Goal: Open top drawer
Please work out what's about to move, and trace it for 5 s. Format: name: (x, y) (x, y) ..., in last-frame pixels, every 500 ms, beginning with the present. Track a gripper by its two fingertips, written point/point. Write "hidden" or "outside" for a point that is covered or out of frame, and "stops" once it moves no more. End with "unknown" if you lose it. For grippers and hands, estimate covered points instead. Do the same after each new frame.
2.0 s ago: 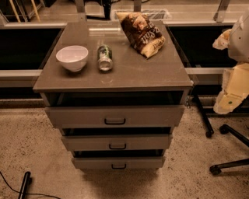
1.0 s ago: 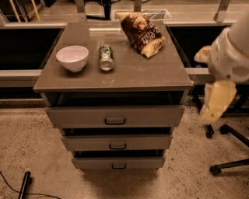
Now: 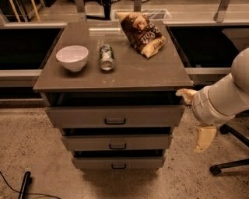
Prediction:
robot gripper: (176, 93)/(197, 151) (168, 100)/(187, 155) (163, 103)/(176, 154) (161, 99)/(168, 149) (157, 99)/(159, 145) (155, 102)/(155, 140) (155, 104)/(153, 132) (155, 108)/(155, 132) (156, 105)/(158, 139) (157, 103)/(161, 142) (158, 108)/(161, 136)

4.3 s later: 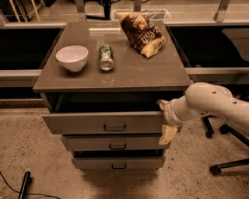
gray drawer with black handle: (115, 113) (115, 113) (115, 114) (115, 116) (114, 121) (114, 121) (114, 121) (114, 121) (114, 122) (114, 131) (114, 132)
robot gripper: (157, 102)/(161, 144) (158, 106)/(161, 138) (158, 111)/(161, 132) (159, 118)/(162, 130) (159, 126)/(163, 137) (156, 117)/(165, 144) (154, 110)/(168, 149) (154, 114)/(169, 155) (151, 128)/(163, 164) (152, 146)/(160, 167) (151, 148)/(158, 164)

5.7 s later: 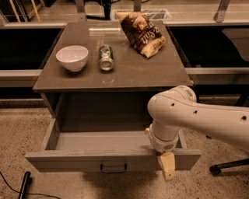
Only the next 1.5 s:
robot gripper: (146, 131)/(169, 180) (158, 123)/(182, 180) (170, 116)/(196, 180) (178, 111)/(205, 180)

